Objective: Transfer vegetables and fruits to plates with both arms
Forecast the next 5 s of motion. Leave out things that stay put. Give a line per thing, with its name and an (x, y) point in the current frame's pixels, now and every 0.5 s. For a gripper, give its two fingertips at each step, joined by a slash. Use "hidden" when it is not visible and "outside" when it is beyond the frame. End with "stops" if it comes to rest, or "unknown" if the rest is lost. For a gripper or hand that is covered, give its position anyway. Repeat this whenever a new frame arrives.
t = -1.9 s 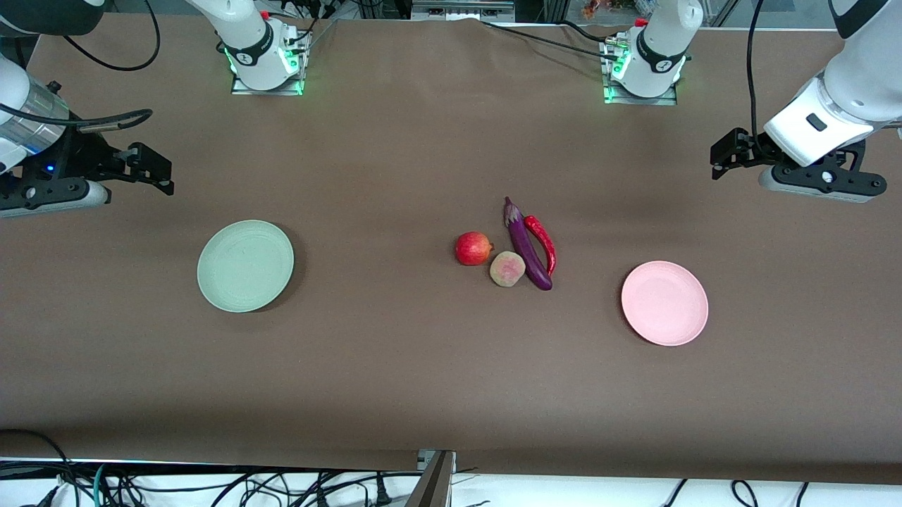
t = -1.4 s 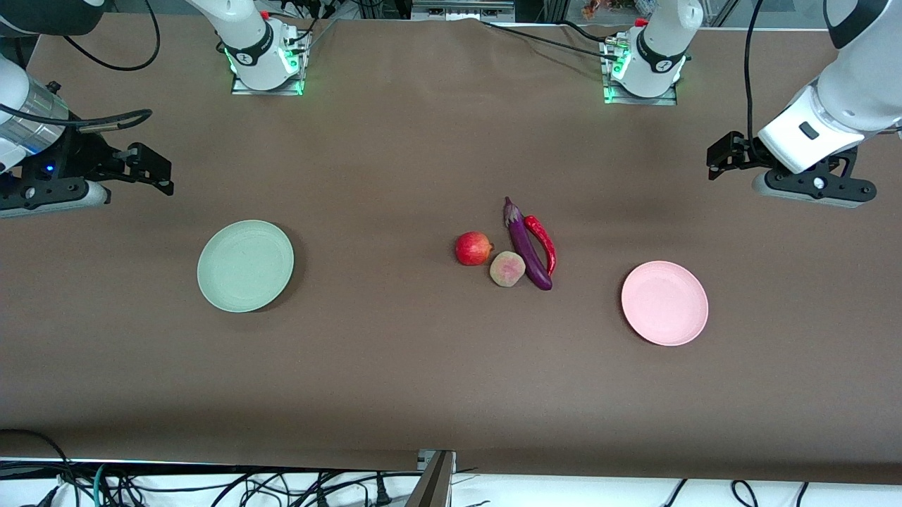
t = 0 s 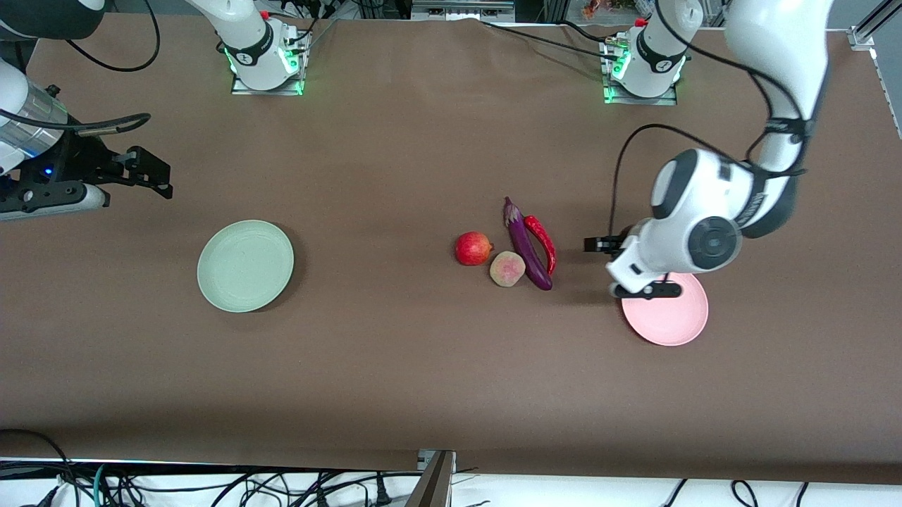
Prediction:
red apple: (474, 249) (474, 249) (474, 249) (474, 249) (474, 249) (474, 249) (474, 249) (472, 250) (447, 256) (422, 262) (395, 267)
red chili pepper: (543, 242) (543, 242) (543, 242) (543, 242) (544, 241) (580, 261) (625, 287) (666, 310) (672, 311) (678, 313) (684, 314)
robot's left gripper: (592, 245)/(633, 245) (547, 252)/(583, 250) (548, 247)/(569, 241) (537, 247)/(557, 239) (537, 241)/(550, 236) (549, 245)/(555, 242) (620, 282)/(628, 281) (669, 309)/(678, 310) (669, 309)/(697, 317) (629, 278)/(667, 291) (589, 257)/(625, 261)
robot's right gripper: (110, 202)/(167, 195) (133, 215)/(188, 206) (183, 232)/(232, 222) (251, 255)/(297, 246) (359, 270)/(400, 271) (417, 263)/(454, 271) (445, 244)/(482, 251) (451, 243)/(488, 248) (455, 244)/(486, 248) (452, 248)/(482, 253) (371, 272)/(405, 272)

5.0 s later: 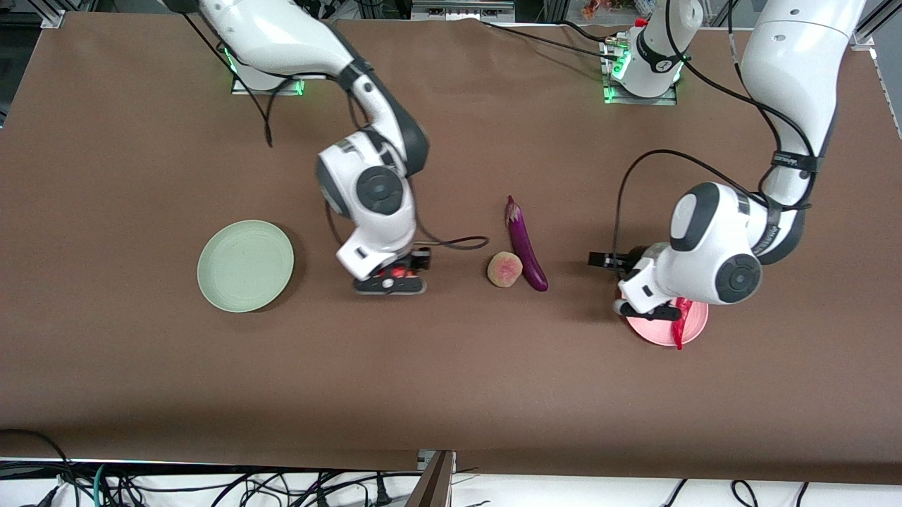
red apple: (399, 268) (335, 263) (271, 258) (265, 259) (269, 261) stops
pale peach: (506, 269) (506, 269) (506, 269) (506, 269) (506, 269) (506, 269) (506, 269) (505, 270) (504, 270) (467, 278) (361, 287)
purple eggplant: (526, 246) (526, 246) (526, 246) (536, 249) (547, 252) (566, 258) (642, 284) (648, 287) stops
robot's left gripper: (592, 259)/(629, 263) (532, 245)/(568, 247) (514, 234)/(539, 237) (511, 235)/(537, 239) (515, 239)/(530, 240) (553, 248)/(567, 248) (631, 268)/(646, 273) (661, 274)/(674, 280) (654, 278)/(684, 291) (657, 275)/(697, 292) (689, 254)/(738, 273)
robot's right gripper: (378, 271)/(411, 271) (254, 280)/(288, 273) (236, 256)/(267, 249) (250, 253)/(290, 245) (271, 248)/(312, 244) (359, 252)/(398, 259) (450, 258)/(483, 271) (480, 263)/(511, 278) (486, 261)/(515, 275) (474, 272)/(499, 283) (353, 283)/(386, 289)

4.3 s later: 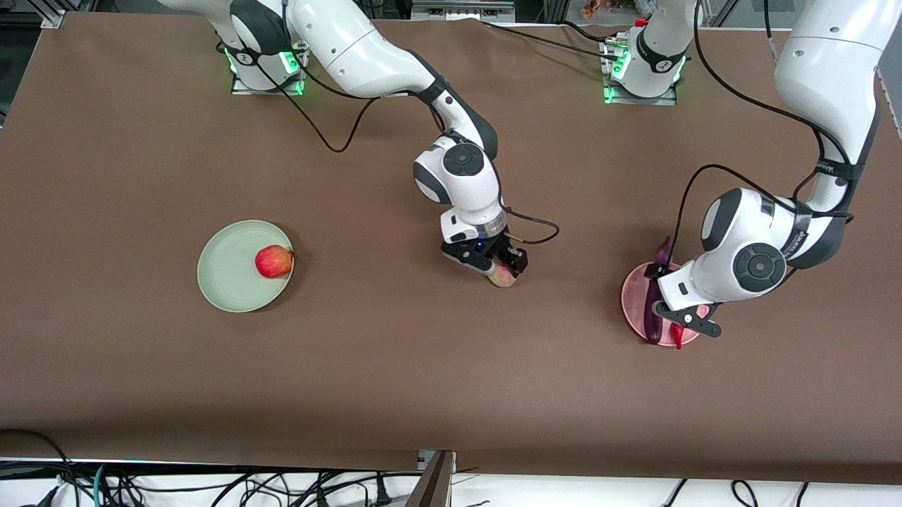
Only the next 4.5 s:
pale peach: (503, 270) (431, 286) (274, 285) (234, 269) (216, 263) stops
robot's left gripper: (653, 279)/(690, 295) (674, 266)/(719, 284) (703, 228)/(757, 245) (734, 203)/(793, 218) (739, 193)/(797, 203) (747, 179)/(802, 187) (746, 176)/(802, 184) stops
robot's right gripper: (491, 264)/(515, 275) (423, 279)/(452, 289) (259, 284)/(292, 283) (192, 262)/(221, 256) (195, 263)/(231, 255) (175, 271)/(215, 258) (135, 210)/(184, 206) (100, 157)/(154, 155) (105, 169)/(158, 167) (100, 173)/(155, 173)

